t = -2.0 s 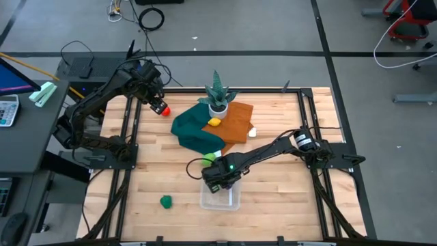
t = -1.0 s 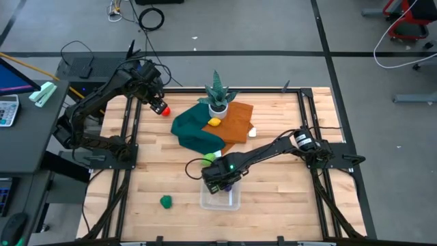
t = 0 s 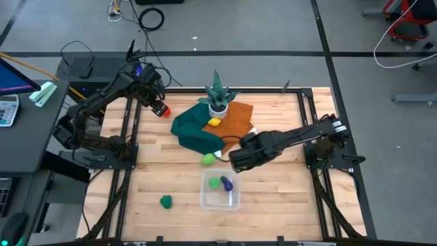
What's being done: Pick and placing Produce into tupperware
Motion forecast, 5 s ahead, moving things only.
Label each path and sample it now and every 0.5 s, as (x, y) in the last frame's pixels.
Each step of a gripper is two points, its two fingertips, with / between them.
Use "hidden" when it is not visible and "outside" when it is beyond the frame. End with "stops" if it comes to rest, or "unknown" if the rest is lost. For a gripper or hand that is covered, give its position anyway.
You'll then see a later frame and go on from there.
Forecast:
robot's left gripper: (155, 104)/(161, 109) (158, 102)/(168, 105) (157, 110)/(172, 111) (156, 107)/(171, 109) (155, 106)/(170, 108) (157, 108)/(172, 109) (160, 111)/(174, 112) (161, 110)/(173, 112) (162, 112)/(173, 113) (164, 112)/(174, 113) (165, 114)/(175, 116)
robot's right gripper: (250, 160)/(257, 158) (252, 147)/(262, 141) (251, 147)/(262, 136) stops

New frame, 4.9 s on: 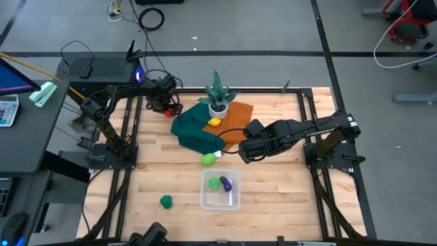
red toy tomato: (169, 112) (169, 110) (168, 105) (177, 125) (189, 144) (198, 161) (210, 182) (217, 187) (223, 181) (222, 185) (222, 190)
robot's left gripper: (165, 113)/(175, 115) (166, 111)/(175, 113) (168, 107)/(176, 109) (174, 124)/(181, 128) (185, 145)/(191, 150) (195, 162)/(200, 168) (209, 182)/(213, 190) (215, 186)/(218, 195) (223, 179)/(226, 188) (226, 179)/(226, 191) (220, 184)/(219, 196)
robot's right gripper: (248, 146)/(260, 137) (248, 146)/(260, 137) (248, 146)/(260, 136) (248, 146)/(260, 137) (252, 157)/(264, 146) (259, 176)/(269, 164) (274, 196)/(286, 185) (280, 204)/(292, 194) stops

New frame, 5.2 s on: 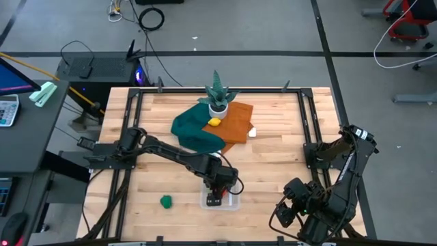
light green oval fruit: hidden (208, 159) (208, 159) (208, 159) (208, 159) (208, 159) hidden hidden (208, 159) (204, 160) (196, 162)
robot's left gripper: (219, 186)/(219, 198) (219, 184)/(219, 196) (219, 183)/(219, 195) (218, 183)/(218, 195) (218, 182)/(218, 195) (218, 181)/(218, 197) (222, 176)/(222, 193) (210, 151)/(215, 167) (210, 141)/(218, 154) (200, 149)/(209, 161) (202, 152)/(210, 164)

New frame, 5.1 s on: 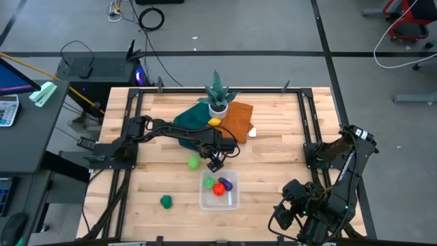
robot's left gripper: (202, 151)/(211, 164) (202, 147)/(211, 160) (194, 152)/(203, 165) (177, 149)/(184, 163) (170, 153)/(176, 164) (179, 155)/(189, 161) (185, 162)/(194, 169) (187, 163)/(196, 170) (189, 164)/(198, 171) (192, 163)/(199, 172) (194, 163)/(199, 173)

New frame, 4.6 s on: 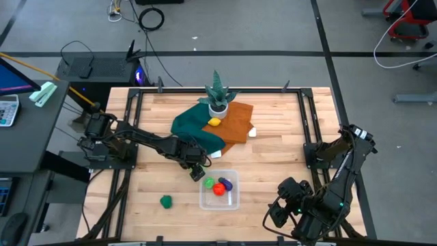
light green oval fruit: (194, 165) (197, 164) (200, 163) (201, 161) (201, 158) (206, 166) (211, 179) (209, 191) (209, 197) stops
robot's left gripper: (192, 163)/(199, 173) (194, 163)/(199, 173) (195, 162)/(199, 171) (196, 163)/(199, 171) (195, 159)/(198, 166) (197, 160)/(199, 166) (205, 179)/(205, 184) (208, 184)/(209, 189) (208, 184)/(209, 188) (209, 185)/(209, 187) (213, 163)/(213, 163)

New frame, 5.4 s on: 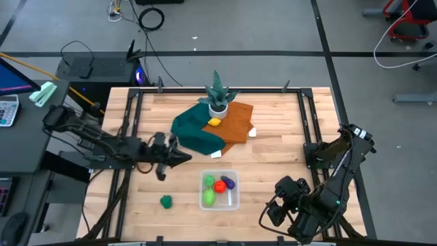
robot's left gripper: (192, 157)/(192, 157) (173, 169)/(173, 169) (158, 171)/(158, 171) (158, 201)/(158, 201) (159, 208)/(159, 208) (167, 205)/(168, 205) (166, 210)/(174, 211) (160, 201)/(174, 203) (160, 199)/(174, 201) (159, 198)/(174, 200) (163, 202)/(178, 204)

